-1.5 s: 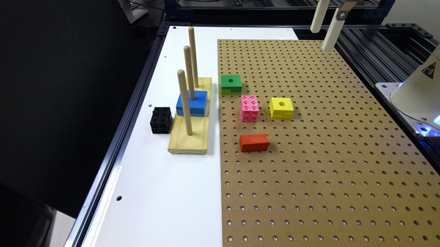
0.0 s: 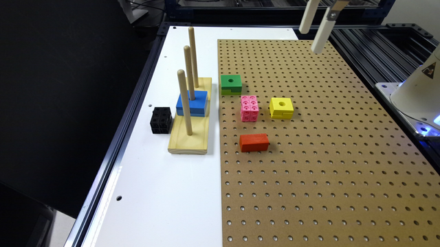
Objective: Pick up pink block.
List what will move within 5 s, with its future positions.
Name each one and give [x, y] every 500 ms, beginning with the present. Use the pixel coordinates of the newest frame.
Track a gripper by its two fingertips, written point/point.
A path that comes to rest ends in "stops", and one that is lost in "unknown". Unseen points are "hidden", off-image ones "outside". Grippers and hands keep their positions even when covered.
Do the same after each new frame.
robot gripper: [316, 51]/[303, 32] [290, 56]/[281, 35] [279, 60]/[271, 38] [276, 68]/[269, 45] [272, 81]/[266, 58] [268, 92]/[263, 68] [265, 102]/[260, 78] [262, 109]/[257, 85] [260, 110]/[254, 85] [255, 116]/[250, 92] [251, 120]/[247, 97]

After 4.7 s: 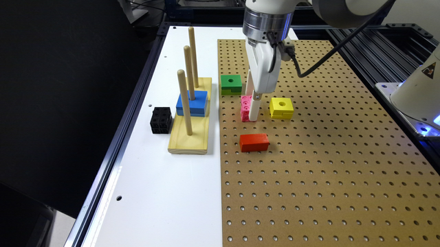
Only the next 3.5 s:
pink studded block: [250, 108] [250, 108] [250, 108] [250, 109] [250, 110] [251, 104] [255, 89] [260, 73]
robot gripper: [252, 119]/[248, 96] [251, 121]/[247, 97] [249, 122]/[245, 98] [247, 123]/[244, 101] [247, 124]/[245, 102] [249, 118]/[246, 96] [253, 104]/[249, 81] [257, 88]/[254, 64]

